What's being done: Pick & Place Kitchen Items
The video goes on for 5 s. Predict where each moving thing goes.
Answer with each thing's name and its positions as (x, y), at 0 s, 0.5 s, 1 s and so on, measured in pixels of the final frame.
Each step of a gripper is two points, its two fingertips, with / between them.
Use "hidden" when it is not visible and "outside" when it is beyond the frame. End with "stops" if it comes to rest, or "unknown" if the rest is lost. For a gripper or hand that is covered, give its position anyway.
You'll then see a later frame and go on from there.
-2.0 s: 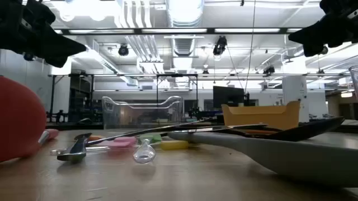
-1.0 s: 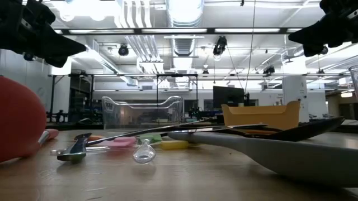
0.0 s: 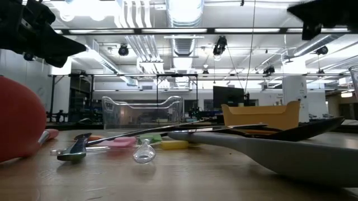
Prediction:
silver table knife: (222, 128) (222, 128) (222, 128) (222, 128) (222, 128) (222, 128) (224, 128) (235, 127) (240, 121) (245, 103) (244, 88)
robot's right gripper: (288, 3)/(288, 3) outside (239, 24)/(239, 24) (234, 53)/(228, 56) (244, 110)/(229, 110) (244, 131)/(231, 129) (240, 135)/(231, 132) (235, 134)/(233, 133) (235, 125)/(232, 125) (230, 109)/(227, 109) (222, 84)/(222, 85)

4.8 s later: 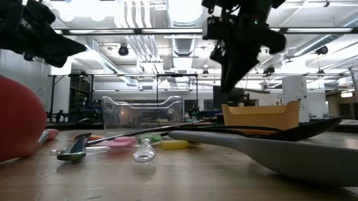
silver table knife: (243, 90) (244, 84) (252, 99) (257, 107) (255, 110) (252, 113) stops
robot's right gripper: (222, 90)/(221, 90) (232, 89)/(233, 89) (250, 104)/(251, 103) (254, 111)/(256, 110) (257, 117)/(260, 116) (257, 116)/(259, 115) (237, 97)/(240, 96) (193, 61)/(190, 63) (171, 87)/(166, 87) (161, 118)/(155, 115) (156, 134)/(148, 128)

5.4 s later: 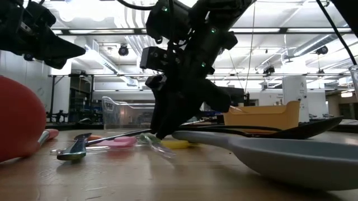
iridescent table knife: (144, 132) (144, 129) (147, 114) (172, 74) (215, 71) (243, 82) (253, 94) (255, 103) (254, 108) (254, 110) (254, 113)
clear plastic utensil: (159, 147) (154, 152) stops
iridescent metal fork: (77, 148) (49, 153) (36, 156) stops
robot's right gripper: (155, 137)/(150, 133) (154, 135)/(152, 134) (155, 116)/(155, 116) (172, 78)/(172, 78) (213, 74)/(213, 74) (240, 89)/(240, 89) (249, 99)/(249, 99) (251, 107)/(251, 107) (255, 114)/(255, 114) (257, 117)/(257, 116) (255, 112)/(259, 109)

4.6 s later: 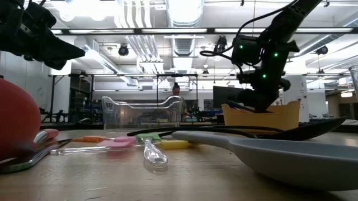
wooden knife: (255, 132) (255, 132) (255, 132) (255, 132) (255, 132) (258, 133) (253, 121) (244, 110) (216, 99) (203, 82) (205, 74)
black serving spoon: (260, 131) (260, 131) (260, 131) (260, 131) (260, 131) (270, 130) (275, 122) (281, 118) (291, 129) stops
black serving spoon: (248, 132) (248, 132) (248, 132) (248, 132) (248, 132) (243, 132) (240, 132) (238, 132) stops
clear plastic utensil: (154, 154) (154, 154) (154, 154) (154, 154) (154, 154) (154, 154) (148, 152) (142, 151) stops
robot's right gripper: (258, 117)/(259, 116) (251, 108)/(255, 105) (249, 99)/(241, 97) (267, 121)/(256, 119) (272, 146)/(255, 141) (267, 146)/(263, 144) (255, 133)/(252, 132) (248, 118)/(244, 117) (232, 114)/(229, 113) (199, 91)/(197, 91) (208, 78)/(208, 78)

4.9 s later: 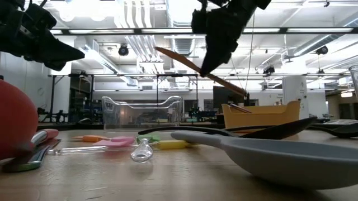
wooden knife: (201, 71) (219, 85) (236, 98) (253, 112) stops
robot's right gripper: (201, 76)/(202, 77) (224, 82)/(225, 82) (247, 104)/(248, 104) (255, 114)/(257, 114) (253, 108)/(256, 107) (239, 74)/(244, 75) (220, 59)/(223, 61) (204, 73)/(205, 75) (216, 108)/(215, 109) (250, 116)/(246, 116) (263, 131)/(257, 129)

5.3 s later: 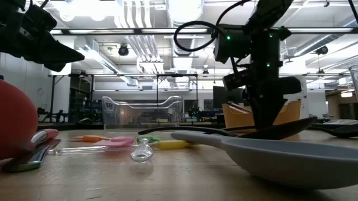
black serving spoon: (292, 129) (289, 128) (273, 107) (274, 49) (289, 24) (310, 37) (330, 61) (333, 64) stops
robot's right gripper: (263, 135)/(258, 133) (254, 133)/(252, 133) (221, 100)/(221, 100) (212, 43)/(215, 47) (242, 26)/(246, 30) (290, 25)/(292, 26) (298, 29)/(298, 29) (223, 38)/(228, 42) (188, 69)/(197, 76) (173, 94)/(181, 97) (171, 115)/(180, 115)

